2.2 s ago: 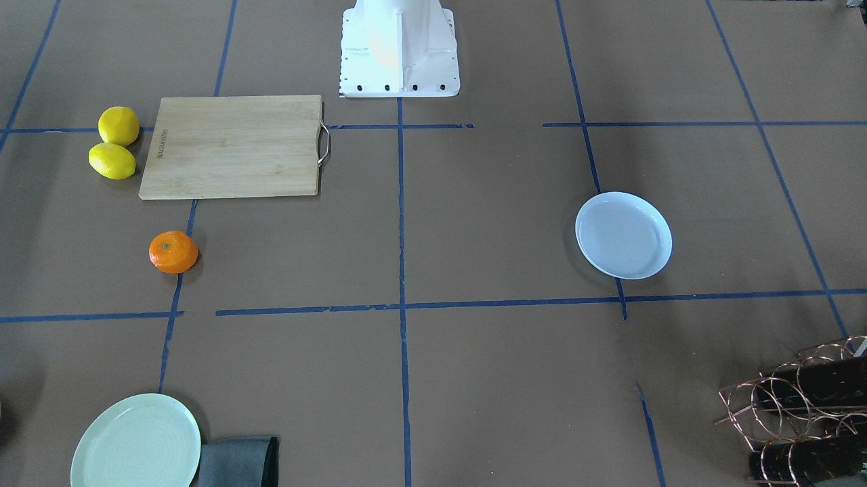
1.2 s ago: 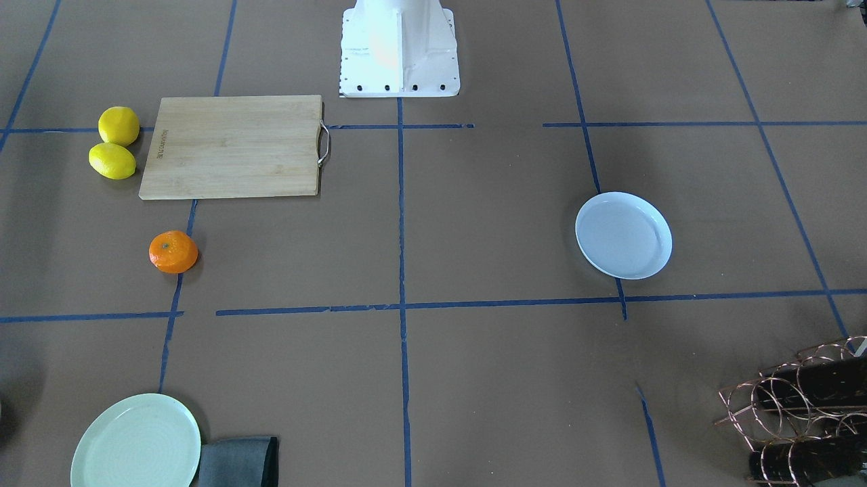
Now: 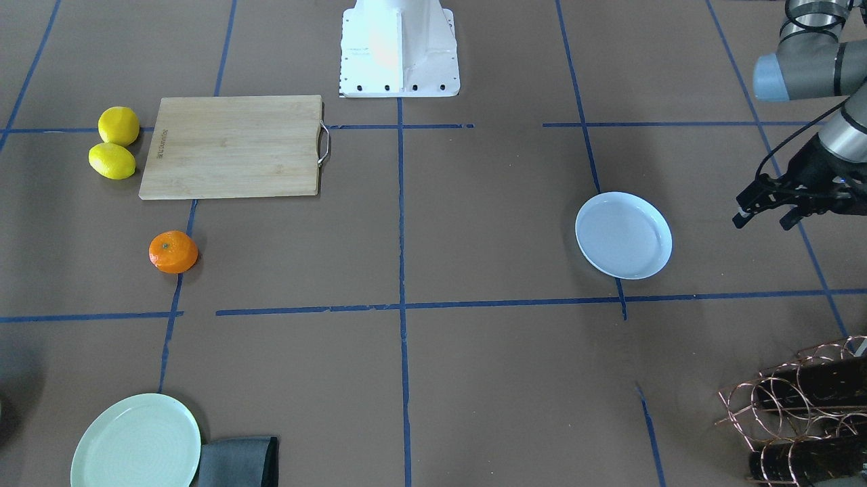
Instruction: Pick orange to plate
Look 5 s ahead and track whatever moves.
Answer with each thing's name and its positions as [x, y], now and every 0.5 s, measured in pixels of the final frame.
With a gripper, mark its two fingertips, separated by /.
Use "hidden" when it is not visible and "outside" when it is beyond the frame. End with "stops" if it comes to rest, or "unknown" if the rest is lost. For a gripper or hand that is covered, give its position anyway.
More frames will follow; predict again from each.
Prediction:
light blue plate: [623, 235] [623, 235] [622, 235] [618, 233] [614, 231] [602, 239] [567, 251] [453, 256] [416, 256] [405, 254] [398, 253]
robot's left gripper: [779, 227]/[735, 225] [718, 224]/[677, 226] [685, 223]/[645, 226] [674, 228]/[645, 230] [658, 230]/[657, 230] [670, 221]/[669, 221] [611, 244]/[610, 244] [484, 241]/[483, 241] [448, 239]/[447, 239] [446, 236]/[444, 236] [471, 240]/[441, 245]
robot's right gripper: outside outside outside outside outside outside outside outside [23, 218]/outside [34, 218]/outside [51, 220]/outside

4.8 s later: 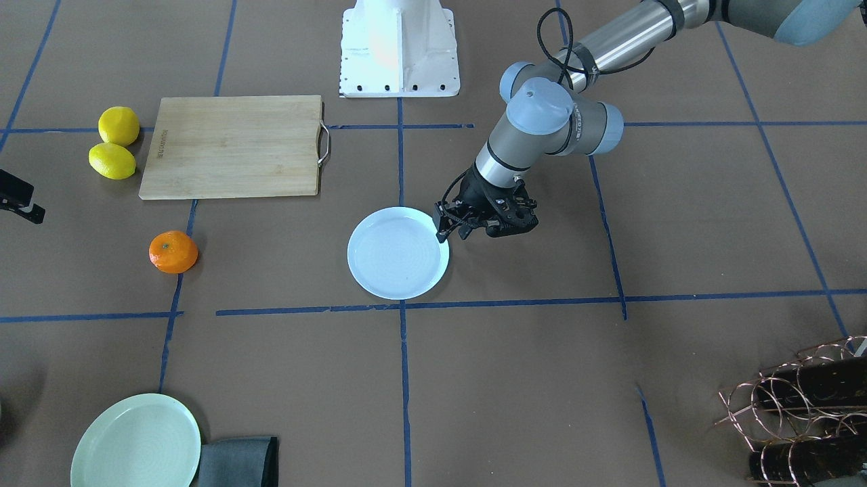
orange: [173, 252] [173, 252] [173, 252] [173, 252] [174, 252] [175, 252] [178, 252] [213, 252] [269, 253] [323, 251] [372, 243]
robot's left gripper: [458, 237]/[440, 240] [488, 242]/[448, 248] [527, 227]/[480, 230] [561, 217]/[513, 219] [568, 218]/[519, 220] [569, 220]/[520, 223] [570, 221]/[521, 224] [592, 228]/[540, 229] [667, 240]/[608, 239] [781, 243]/[716, 236] outside/[804, 225]
robot's right gripper: [40, 218]/outside [84, 229]/[22, 236] [160, 238]/[101, 245] [195, 246]/[141, 253] [200, 252]/[147, 260] [201, 253]/[149, 261] [202, 253]/[152, 260] [210, 253]/[170, 260] [273, 252]/[232, 260] [349, 253]/[309, 259] [407, 245]/[370, 251]

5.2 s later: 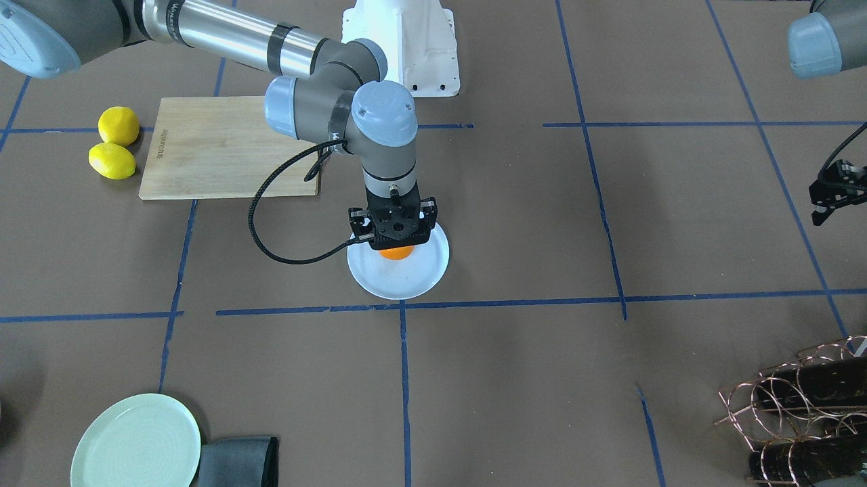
robot's left gripper: outside/[817, 222] outside/[823, 220] outside/[827, 220] outside outside outside stops
robot's right gripper: [414, 242]/[377, 248] [415, 245]/[374, 250] [423, 247]/[374, 255] [333, 232]/[275, 241] [138, 228]/[68, 245] outside outside outside outside outside outside

